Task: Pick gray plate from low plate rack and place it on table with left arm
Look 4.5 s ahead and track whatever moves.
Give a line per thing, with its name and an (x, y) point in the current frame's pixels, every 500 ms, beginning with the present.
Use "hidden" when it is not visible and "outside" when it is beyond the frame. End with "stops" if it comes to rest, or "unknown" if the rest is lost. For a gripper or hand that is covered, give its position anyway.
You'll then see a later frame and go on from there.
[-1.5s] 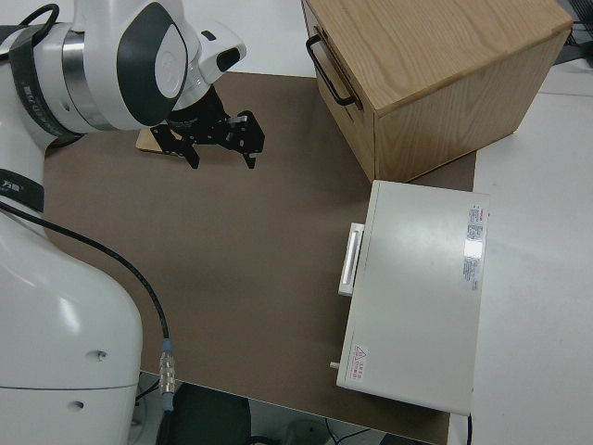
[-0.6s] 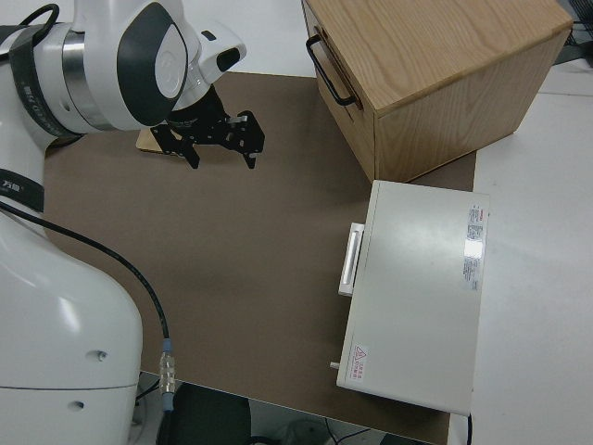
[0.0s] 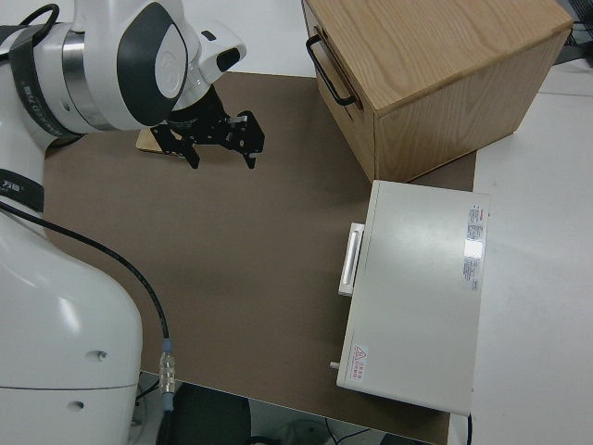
gray plate: hidden hidden hidden hidden (35, 204) (42, 209) (49, 214) stops

